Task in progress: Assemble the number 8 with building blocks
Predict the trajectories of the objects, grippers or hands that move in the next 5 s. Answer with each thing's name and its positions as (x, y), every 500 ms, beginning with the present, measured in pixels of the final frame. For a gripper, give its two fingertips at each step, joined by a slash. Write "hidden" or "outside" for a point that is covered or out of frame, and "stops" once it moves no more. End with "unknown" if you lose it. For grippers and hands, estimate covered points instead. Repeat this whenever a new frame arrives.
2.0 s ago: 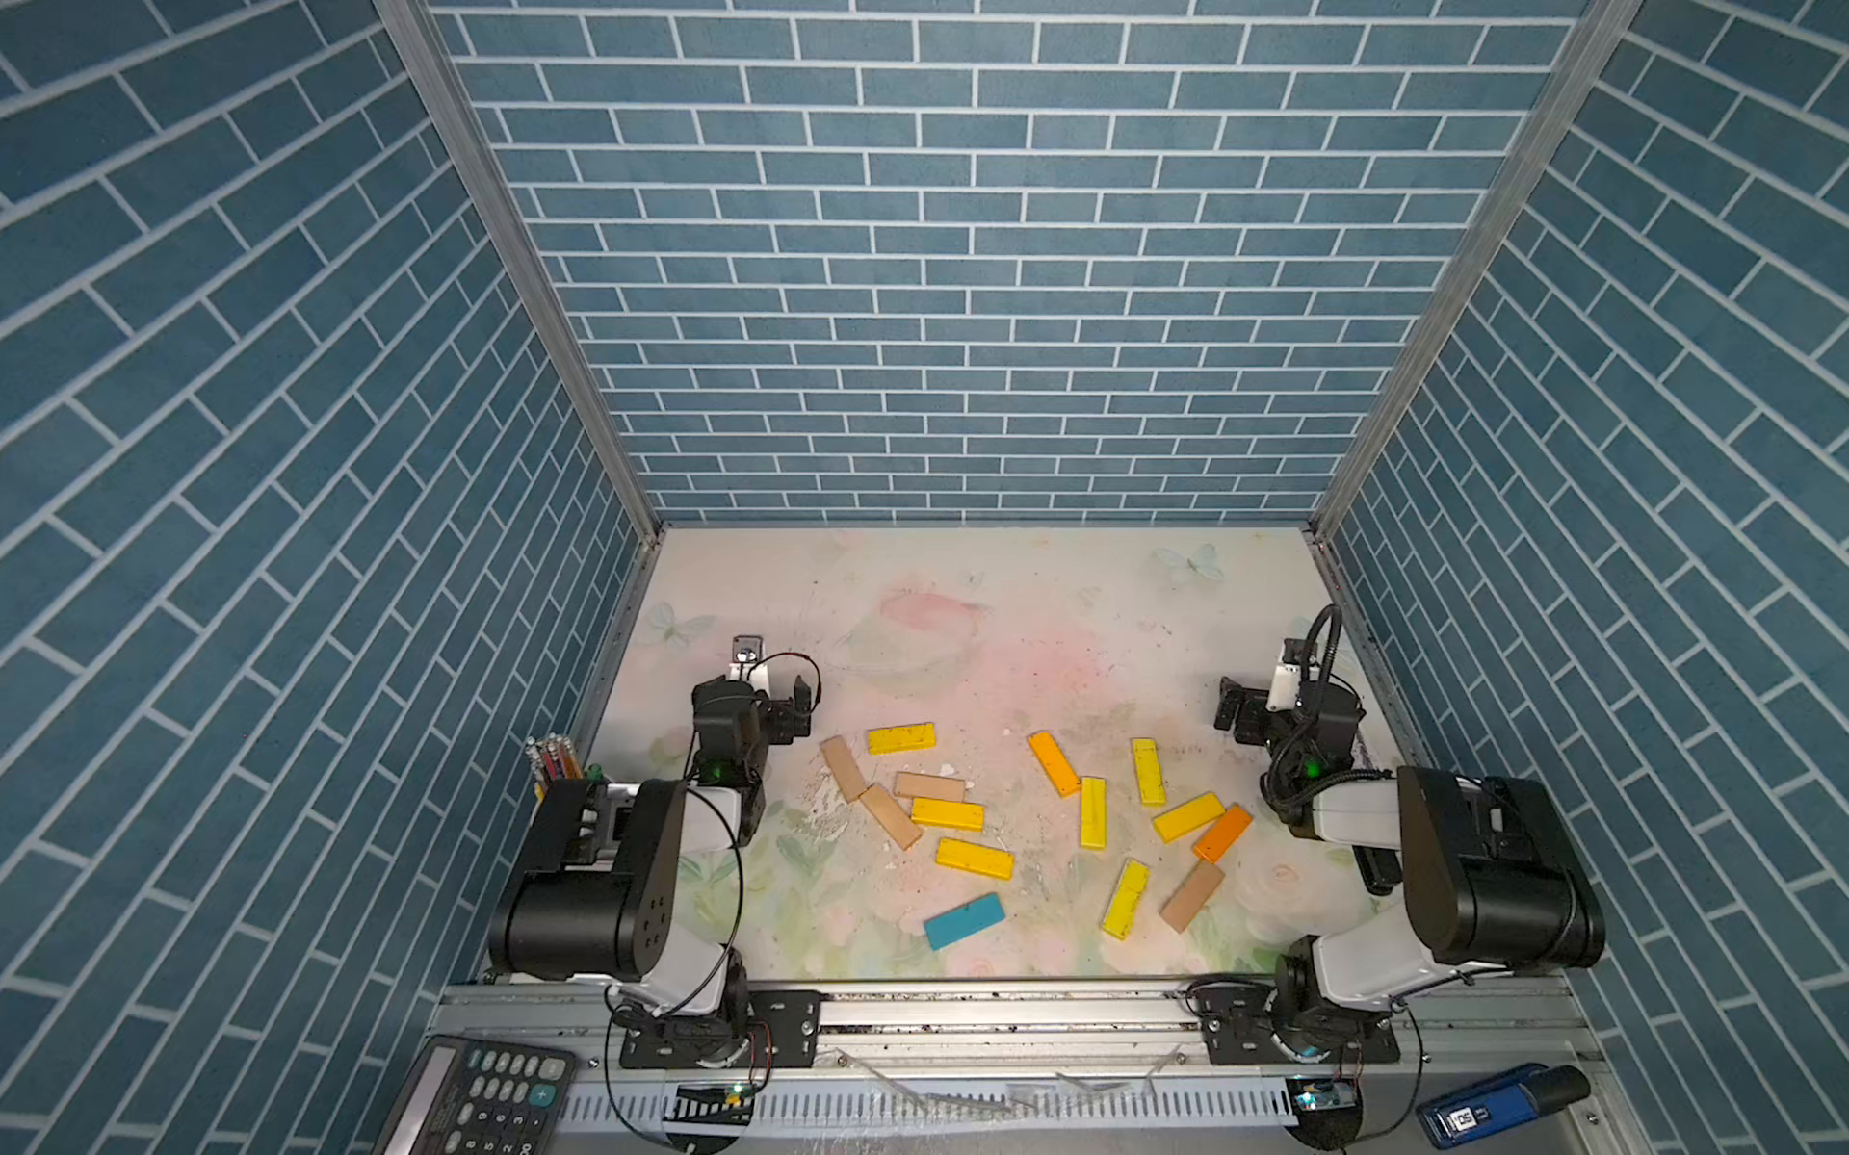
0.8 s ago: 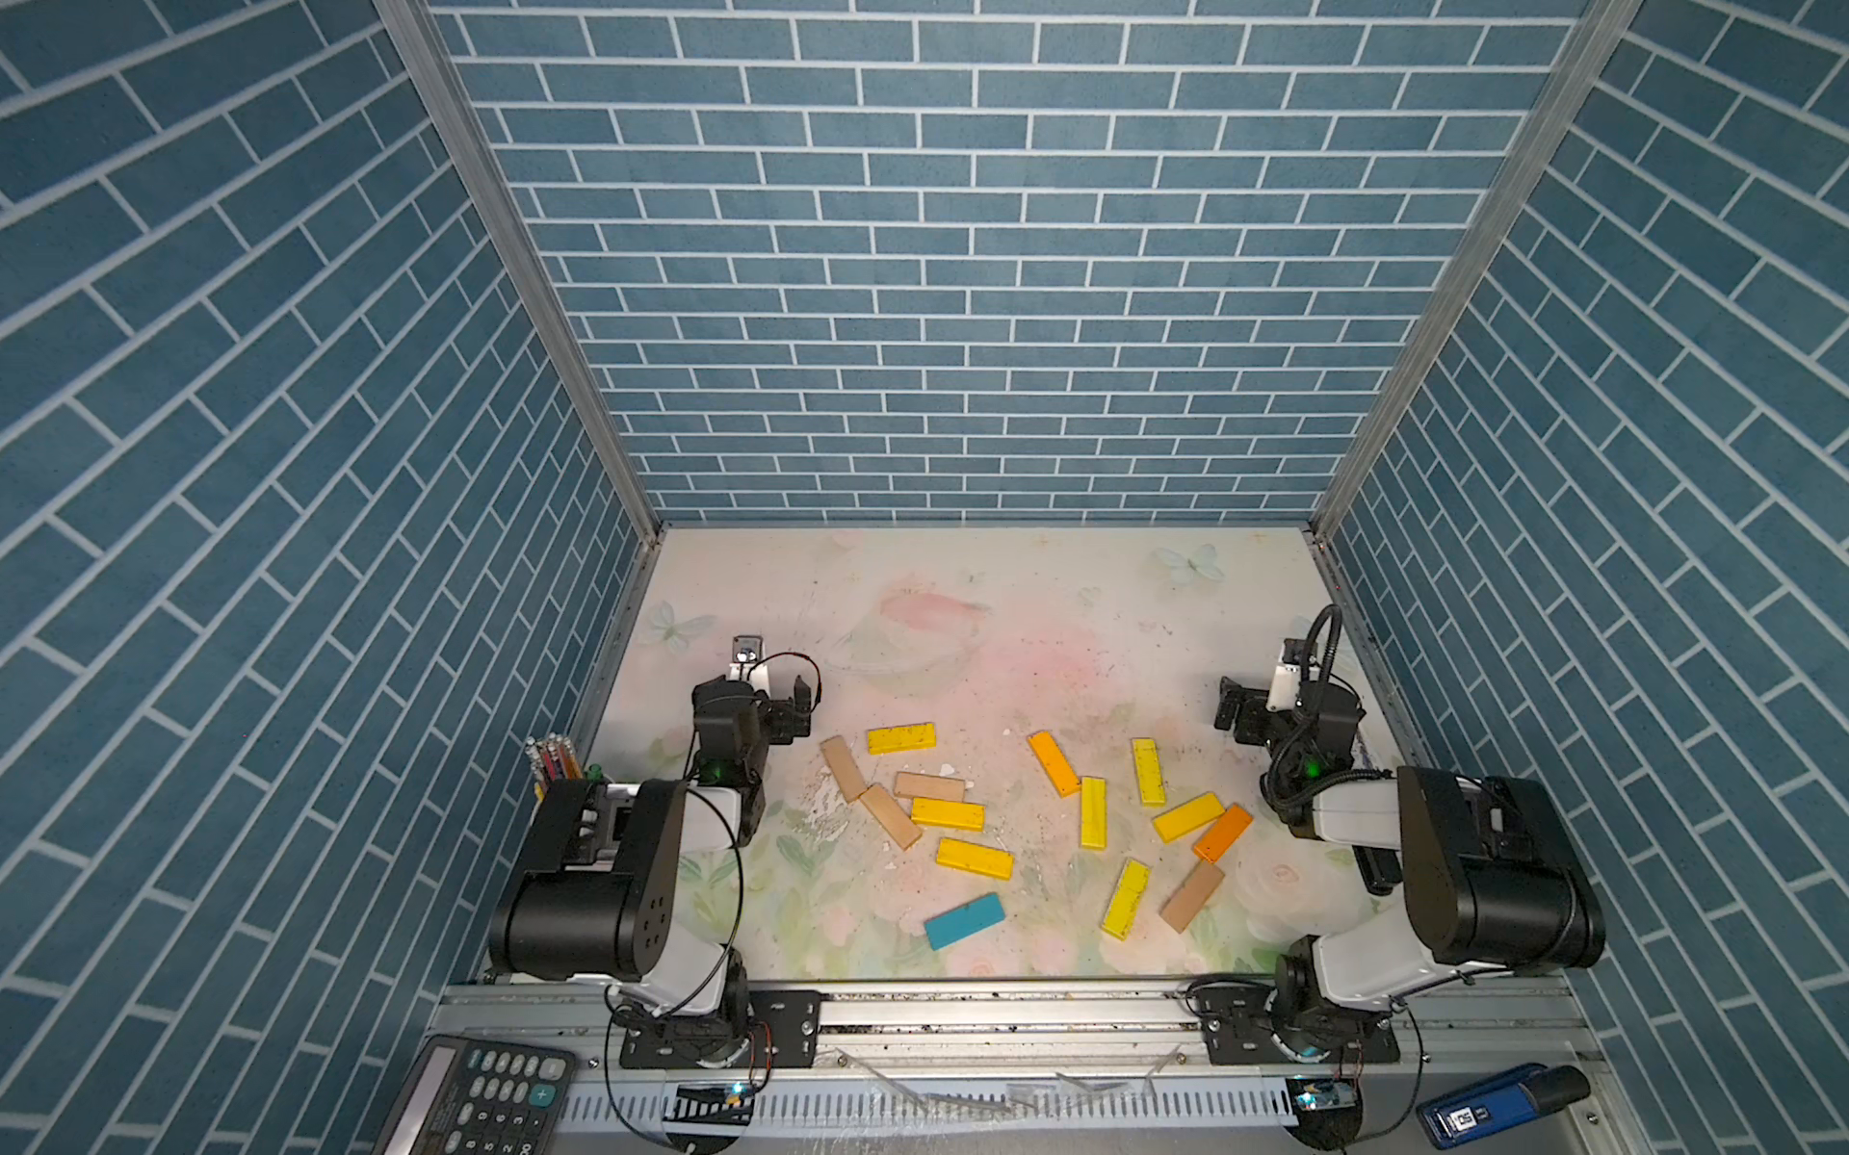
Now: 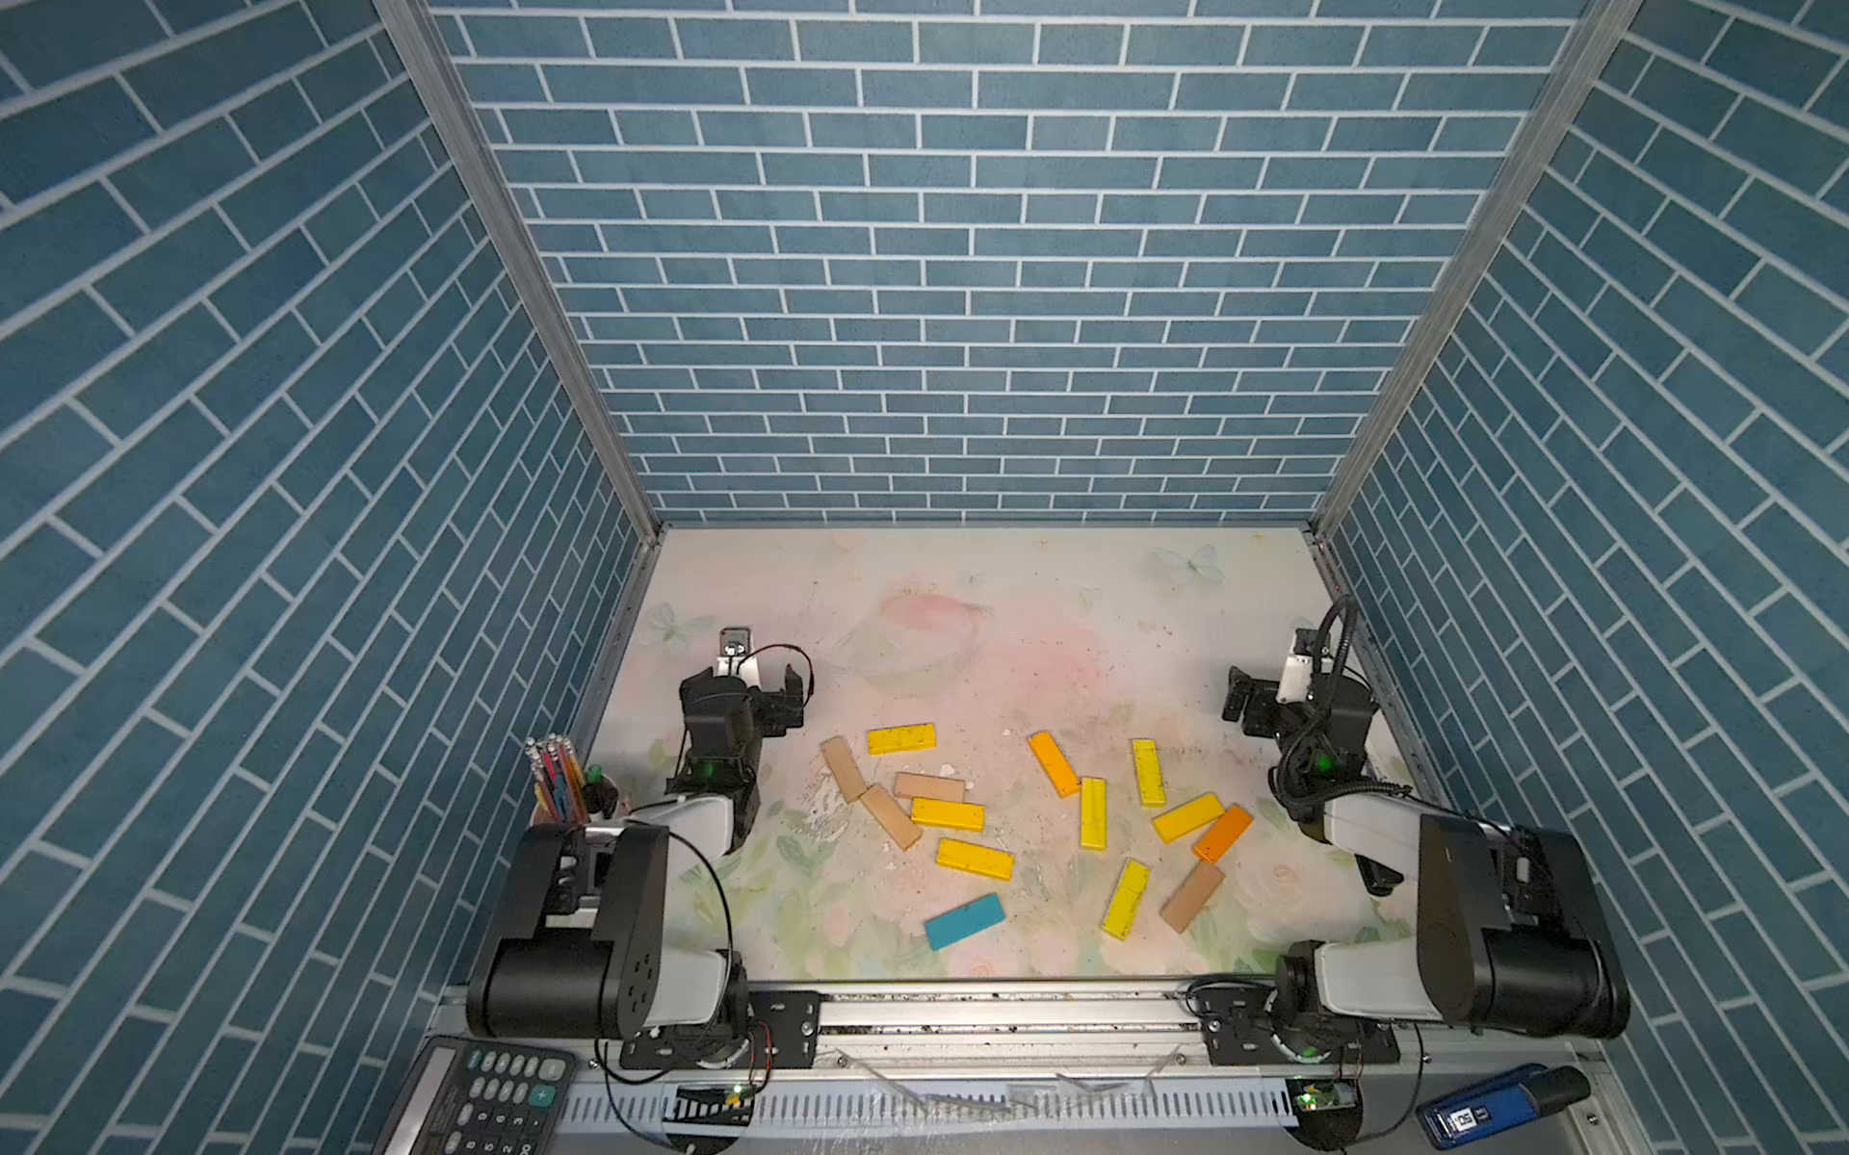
yellow block: (901, 739) (901, 739) hidden hidden hidden hidden (898, 736) (887, 723) (874, 698) (878, 673) (875, 673)
robot's left gripper: (716, 670)/(789, 669) (730, 624)/(805, 614) (827, 700)/(892, 701) (854, 715)/(920, 732) (857, 728)/(920, 754) (863, 713)/(920, 738) (888, 725)/(918, 735) (889, 733)/(909, 739) (864, 696)/(885, 698) (868, 674)/(889, 676) (856, 681)/(894, 681)
robot's right gripper: (1234, 672)/(1303, 680) (1230, 641)/(1298, 659) (1141, 689)/(1205, 693) (1130, 694)/(1193, 693) (1128, 691)/(1192, 689) (1131, 694)/(1194, 692) (1132, 695)/(1195, 694) (1131, 696)/(1191, 696) (1128, 701)/(1187, 703) (1117, 706)/(1177, 708) (1112, 708)/(1172, 710)

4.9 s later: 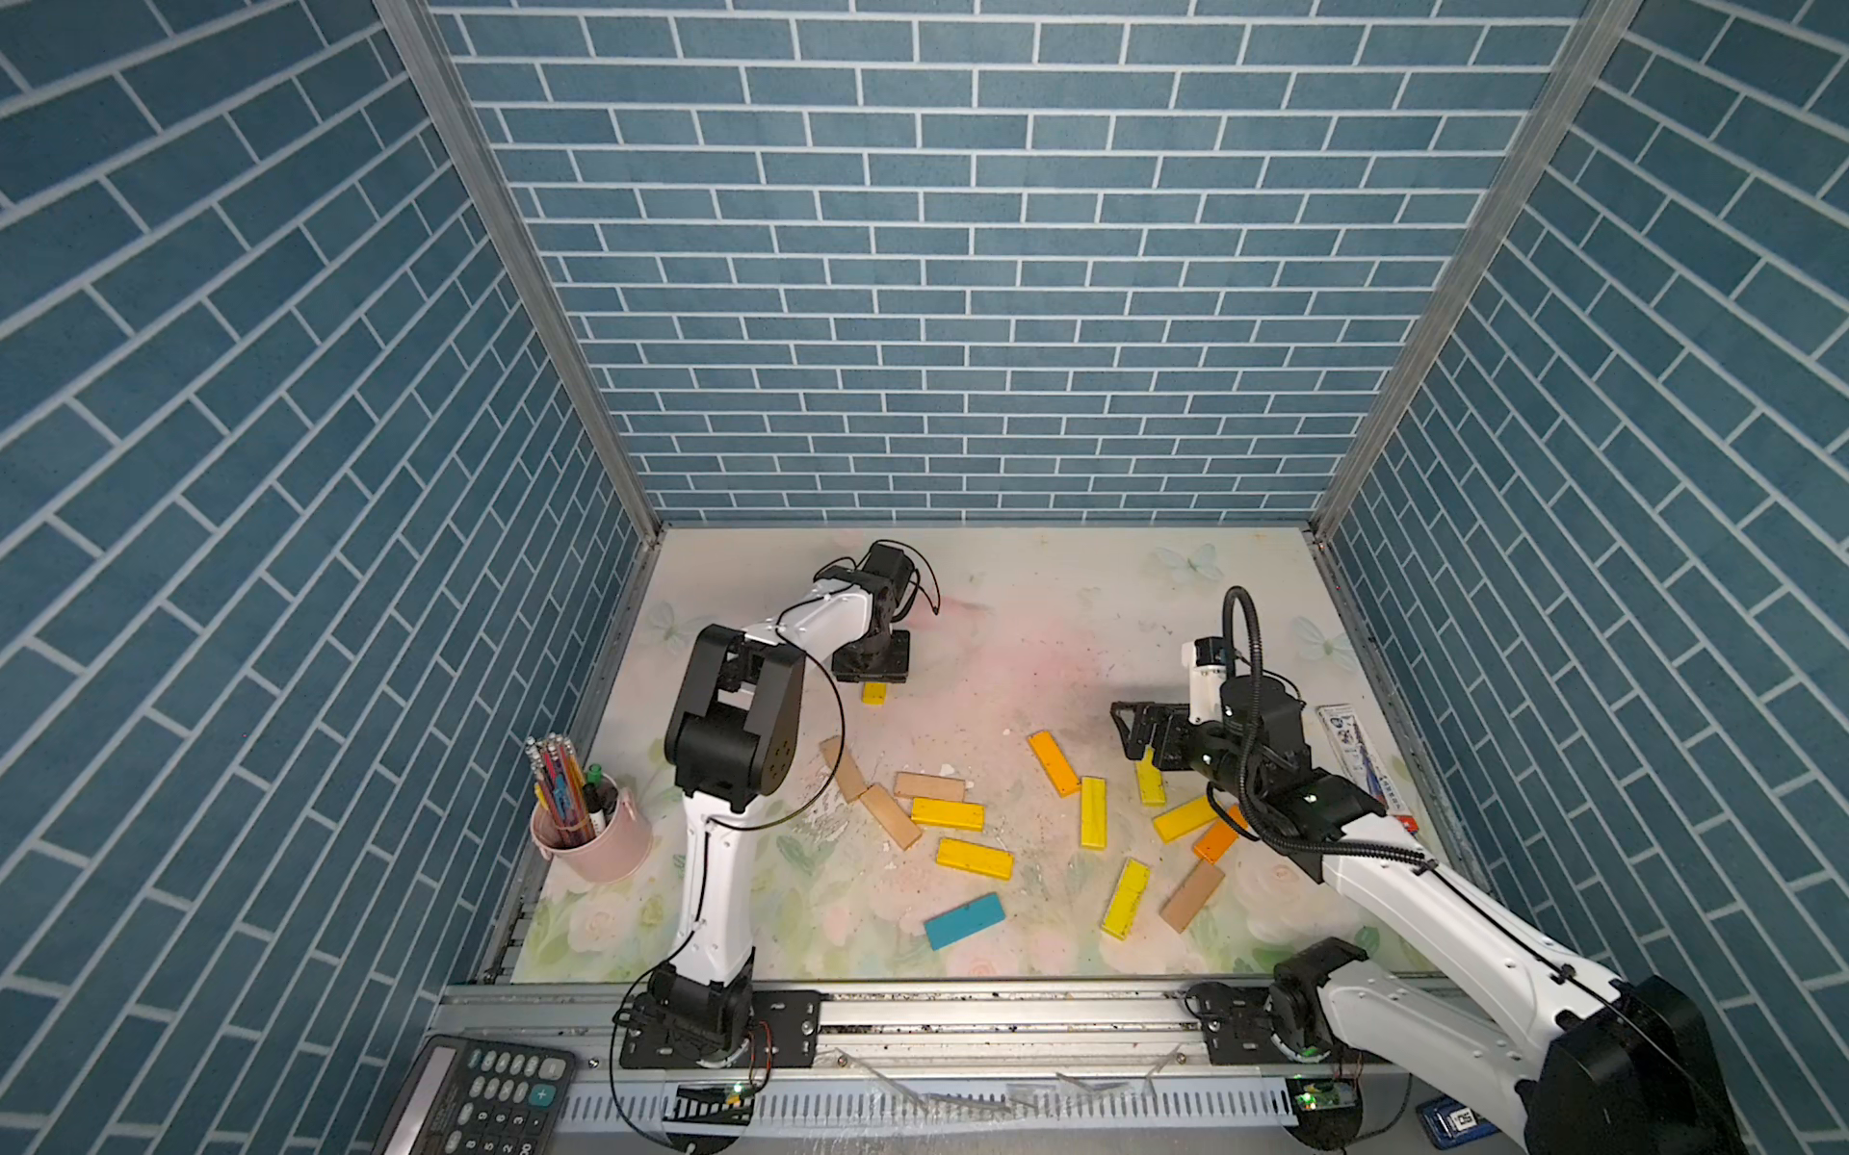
tan wooden block: (844, 765) (844, 765) (844, 765) (841, 767) (838, 768) (862, 756) (893, 740) (924, 725) stops
robot's left gripper: (860, 677)/(893, 678) (830, 703)/(875, 700) (805, 776)/(860, 765) (820, 772)/(862, 761) (824, 767)/(846, 762) (869, 710)/(891, 712) (923, 704)/(943, 710) (923, 710)/(952, 719) (896, 690)/(948, 700) (796, 743)/(866, 728) (793, 757)/(856, 731)
robot's right gripper: (1113, 708)/(1172, 710) (1103, 720)/(1162, 718) (1090, 730)/(1149, 724) (1082, 736)/(1140, 728) (1084, 735)/(1141, 727) (1093, 742)/(1149, 735) (1095, 746)/(1151, 739) (1090, 754)/(1146, 747) (1079, 740)/(1136, 728) (1034, 716)/(1088, 695) (981, 721)/(1031, 691)

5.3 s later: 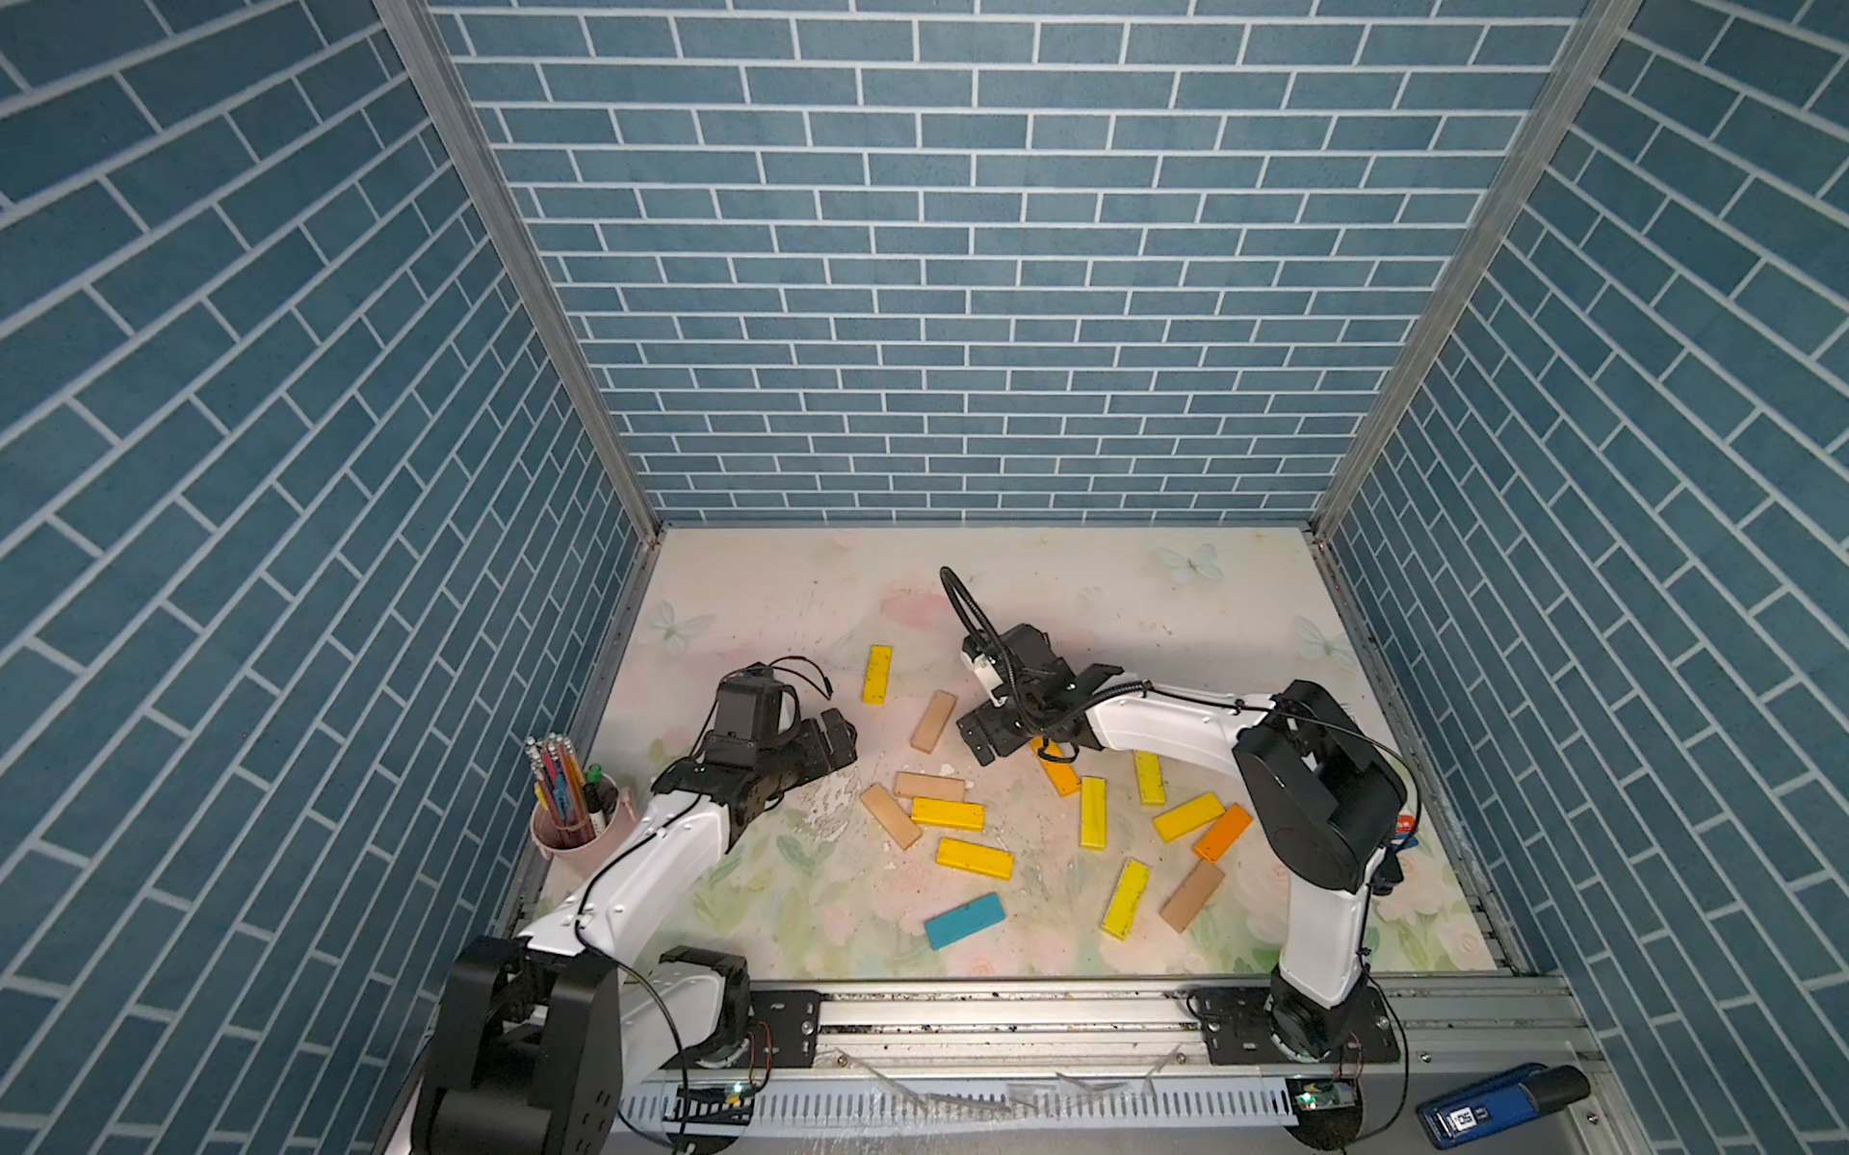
tan wooden block: (933, 719) (933, 719) (924, 719) (922, 719) (924, 719) (919, 707) (916, 696) (918, 686) (919, 677) stops
robot's right gripper: (965, 734)/(1017, 698) (945, 736)/(995, 698) (925, 733)/(975, 694) (921, 728)/(969, 697) (915, 736)/(961, 704) (910, 726)/(952, 700) (914, 710)/(951, 694) (924, 698)/(955, 686) (924, 687)/(956, 676) stops

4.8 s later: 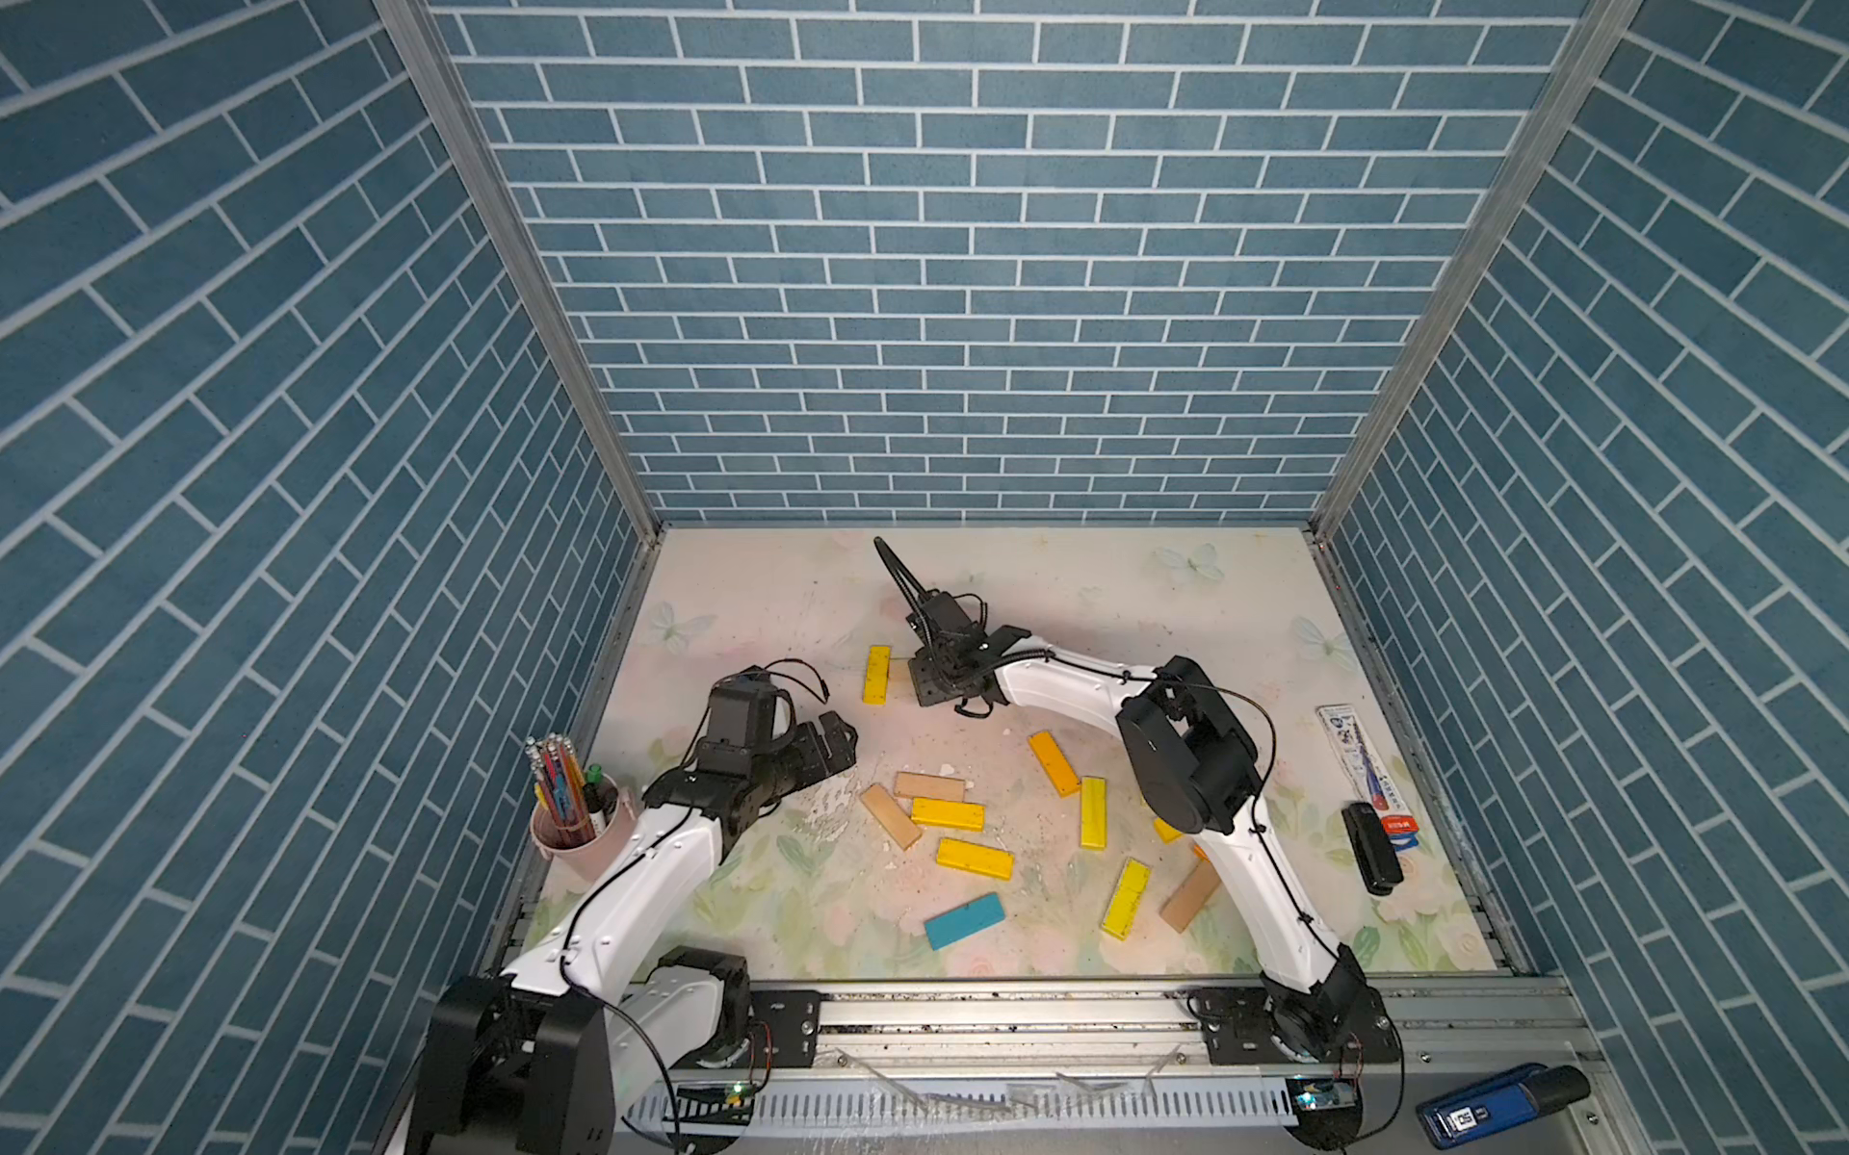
robot's left gripper: (795, 763)/(856, 734) (795, 764)/(856, 735) (795, 765)/(856, 737) (795, 765)/(856, 737) (795, 766)/(856, 738) (802, 743)/(863, 717) (832, 696)/(878, 674) (858, 674)/(897, 653) (866, 661)/(899, 644) stops

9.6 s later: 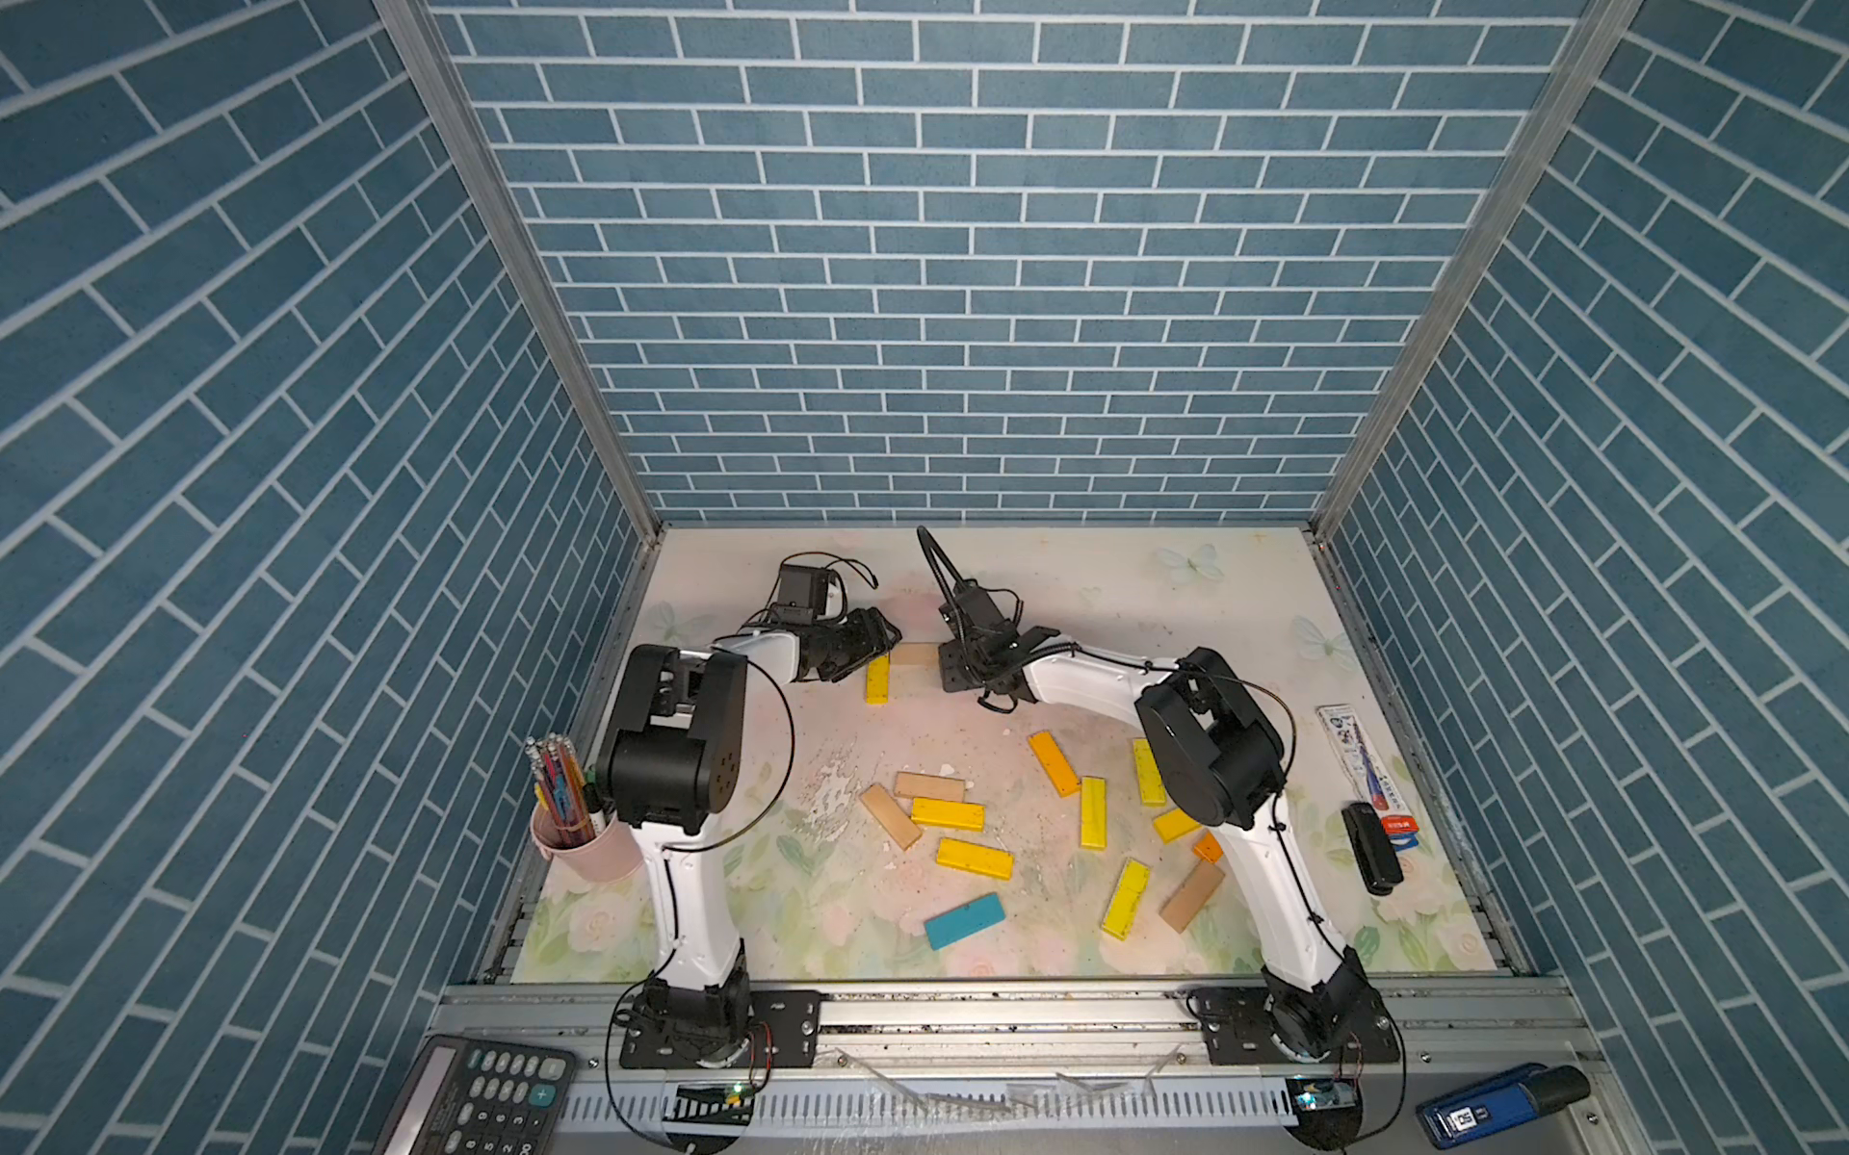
robot's left gripper: (868, 653)/(900, 634) (869, 656)/(901, 636) (869, 655)/(901, 635) (867, 659)/(899, 638) (870, 661)/(902, 640) (856, 665)/(896, 641) (817, 725)/(877, 699) (825, 811)/(883, 791) (851, 830)/(909, 813) (864, 824)/(916, 809) (840, 830)/(886, 817)
robot's right gripper: (944, 663)/(971, 659) (943, 662)/(970, 658) (943, 662)/(969, 658) (938, 664)/(966, 660) (937, 666)/(965, 662) (951, 696)/(981, 689) (968, 739)/(999, 726) (984, 764)/(1015, 750) (999, 772)/(1031, 756) stops

